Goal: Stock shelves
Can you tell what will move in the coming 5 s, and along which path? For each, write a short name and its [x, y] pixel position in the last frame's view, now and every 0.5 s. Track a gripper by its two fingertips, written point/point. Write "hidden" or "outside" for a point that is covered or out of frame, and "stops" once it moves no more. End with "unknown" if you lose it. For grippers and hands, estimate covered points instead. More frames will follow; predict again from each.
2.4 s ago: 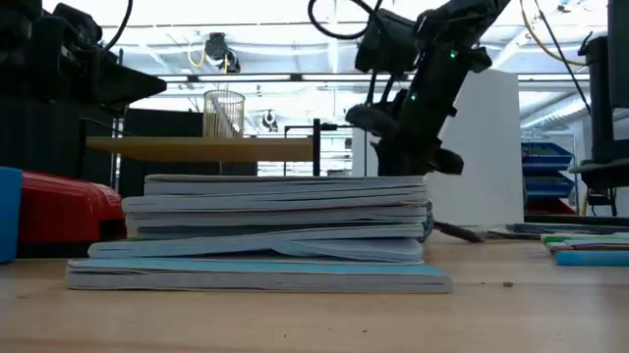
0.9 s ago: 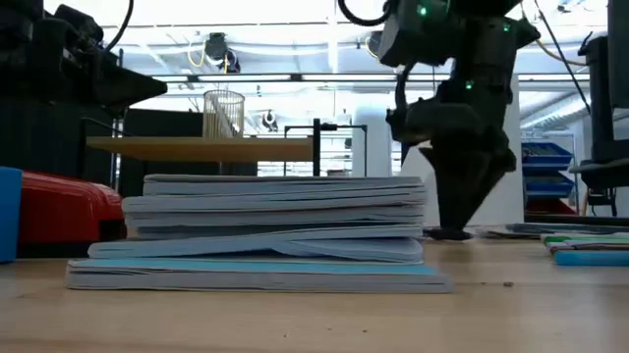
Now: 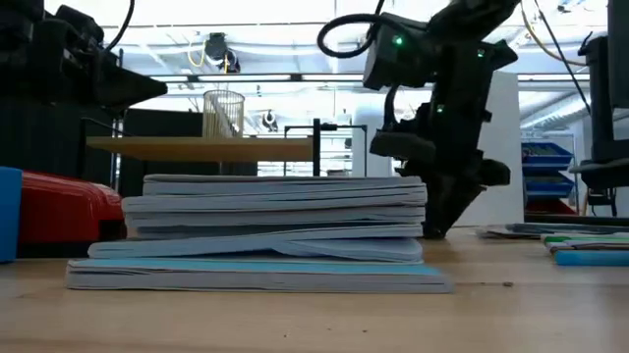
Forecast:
dark pen: [428, 233] [445, 235] [477, 209] [390, 148] [312, 76] [272, 73] [238, 87] [222, 103] [221, 113] stops
blue patterned ceramic pot: hidden hidden [433, 222] [446, 223] stops
right gripper: [430, 237]/[435, 234] [442, 239]/[447, 236] [465, 218]/[470, 215] [402, 154]/[408, 155] [314, 80]/[318, 83] [268, 69]/[273, 73] [234, 74]/[239, 77] [223, 73]/[229, 85] [232, 52]/[244, 66] [293, 58]/[308, 67] [389, 89]/[400, 93]

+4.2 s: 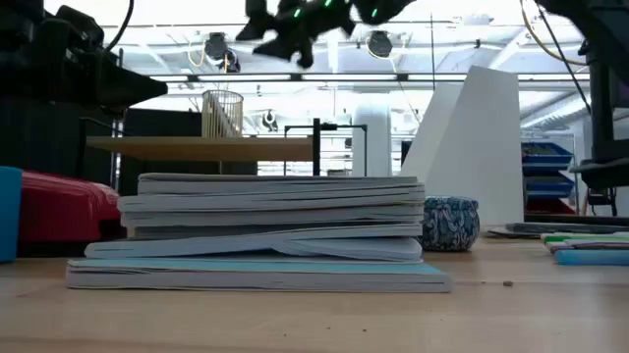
pale lilac pen: [598, 241] [598, 241] [598, 241] [598, 241] [598, 241] [598, 241] [596, 239] [592, 233] [584, 222] [555, 199] [514, 174]
pale pink pen: [592, 245] [592, 245] [592, 245] [592, 245] [592, 245] [592, 245] [586, 243] [553, 239] [536, 230] [504, 230] [460, 236]
green pen: [590, 239] [590, 239] [590, 239] [590, 239] [590, 239] [590, 239] [582, 239] [575, 239] stops
blue pen: [596, 258] [596, 258] [596, 258] [596, 258] [596, 258] [596, 258] [588, 254] [581, 251] stops
right gripper: [236, 39]/[253, 52] [332, 71]/[345, 78] [428, 102]/[437, 104] [524, 133]/[529, 129] [550, 175]/[555, 171] [577, 217]/[582, 212] [587, 241]/[592, 236] [548, 236]/[553, 233] [510, 223]/[516, 221] [475, 181]/[480, 181] [436, 133]/[441, 135]

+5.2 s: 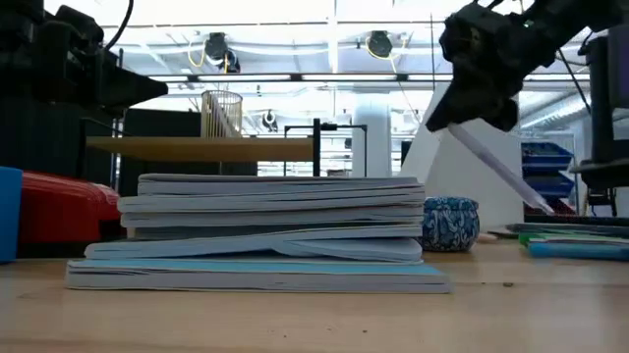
pale lilac pen: [499, 168] [388, 90] [335, 54] [276, 42] [249, 56] [246, 52] [240, 76] [234, 101] [231, 111] stops
right gripper: [427, 126]/[431, 129] [370, 52]/[374, 56] [329, 15]/[333, 19] [276, 5]/[281, 9] [251, 20]/[257, 25] [252, 12]/[258, 17] [252, 18]/[262, 25] [251, 23]/[265, 33] [288, 33]/[302, 44] [342, 55]/[353, 65] [361, 117]/[373, 123]

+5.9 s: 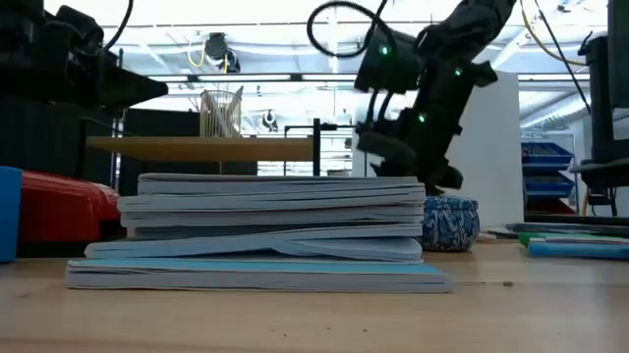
pale pink pen: [456, 235] [460, 234] [398, 169] [336, 104] [282, 56] [261, 74] [240, 92] [223, 107] [221, 111] stops
right gripper: [395, 227]/[410, 227] [398, 232]/[404, 231] [355, 158]/[360, 159] [311, 83]/[316, 86] [272, 26]/[277, 31] [253, 40]/[258, 47] [234, 54]/[239, 64] [226, 62]/[231, 74] [262, 46]/[273, 59] [317, 24]/[328, 40] [404, 75]/[408, 87]

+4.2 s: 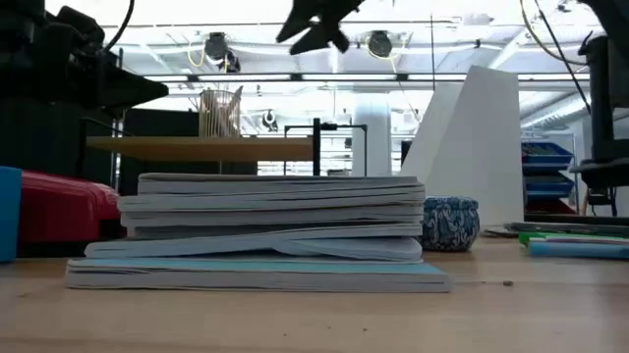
right gripper: [276, 40]/[290, 53] [342, 22]/[349, 41] [454, 127]/[458, 128] [507, 191]/[511, 187] [537, 236]/[543, 231] [535, 239]/[543, 234] [535, 239]/[543, 235] [531, 235]/[539, 231] [507, 208]/[515, 207] [519, 187]/[528, 185] [589, 201]/[599, 196]

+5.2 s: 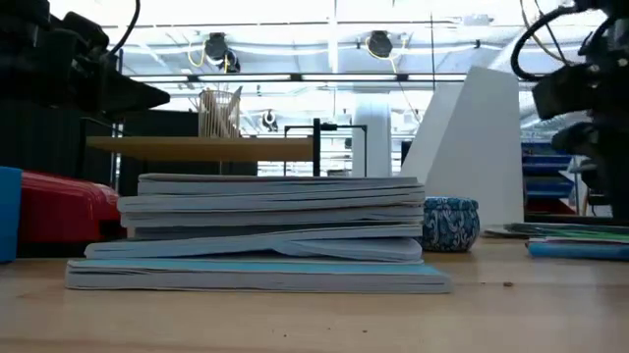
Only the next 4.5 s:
green pen: [572, 233] [572, 233] [578, 225] [559, 169] [409, 102] [289, 59] [244, 55] [229, 72] [225, 93] [223, 110]
right gripper: [620, 222]/[627, 217] [625, 236]/[627, 232] [622, 228]/[627, 225] [595, 181]/[602, 178] [422, 108]/[428, 111] [286, 60]/[291, 65] [240, 50]/[245, 55] [223, 61]/[229, 66] [229, 52]/[241, 60] [251, 37]/[267, 49]

